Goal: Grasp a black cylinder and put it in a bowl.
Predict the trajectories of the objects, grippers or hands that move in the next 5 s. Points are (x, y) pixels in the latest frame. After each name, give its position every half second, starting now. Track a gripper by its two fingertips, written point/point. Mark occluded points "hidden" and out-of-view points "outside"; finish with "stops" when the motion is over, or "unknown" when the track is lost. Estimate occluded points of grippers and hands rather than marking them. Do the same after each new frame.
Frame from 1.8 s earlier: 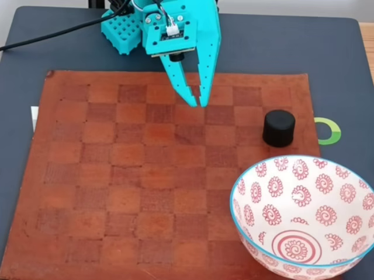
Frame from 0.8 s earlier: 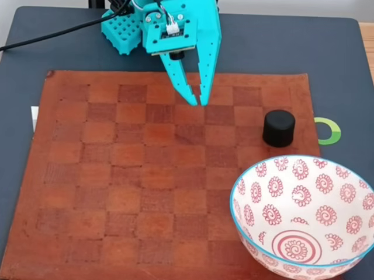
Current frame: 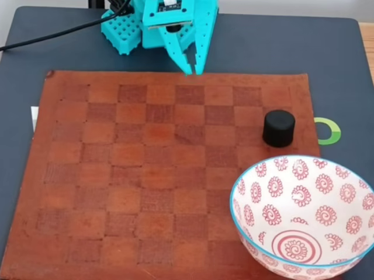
black cylinder: (279, 128) (279, 128) (279, 128) (279, 128) (279, 128) (279, 128) (279, 128) (277, 128) (276, 127) (277, 127) (280, 118)
turquoise gripper: (189, 73)/(199, 73) (195, 71)/(205, 72) (221, 65)/(235, 64) (247, 71)/(283, 67) (263, 100)/(321, 94) (266, 124)/(328, 117) (255, 133)/(309, 126) (248, 130)/(297, 124) (247, 127)/(295, 121) (255, 127)/(295, 121) (261, 117)/(298, 111)

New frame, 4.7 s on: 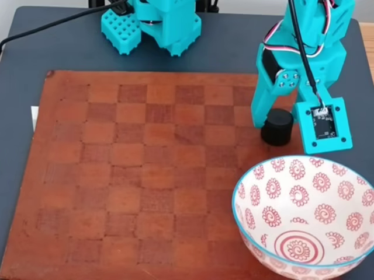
black cylinder: (277, 127) (281, 113) (288, 94) (289, 86) (296, 109) (299, 150) (306, 179) (296, 239) (299, 241) stops
turquoise gripper: (259, 127)/(295, 121) (263, 112)/(300, 107) (269, 94)/(306, 89) (268, 87)/(308, 82) (274, 111)/(316, 104) (275, 154)/(318, 145) (282, 183)/(324, 172) (264, 184)/(323, 171) (291, 160)/(316, 157) (286, 103)/(298, 103) (244, 43)/(255, 43)

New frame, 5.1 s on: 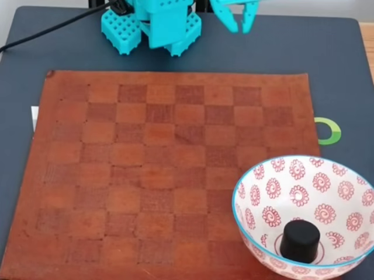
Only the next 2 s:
turquoise gripper: (234, 32)/(246, 32) (203, 36)/(213, 38) (197, 52)/(207, 54) (196, 70)/(205, 71) (197, 87)/(206, 88)

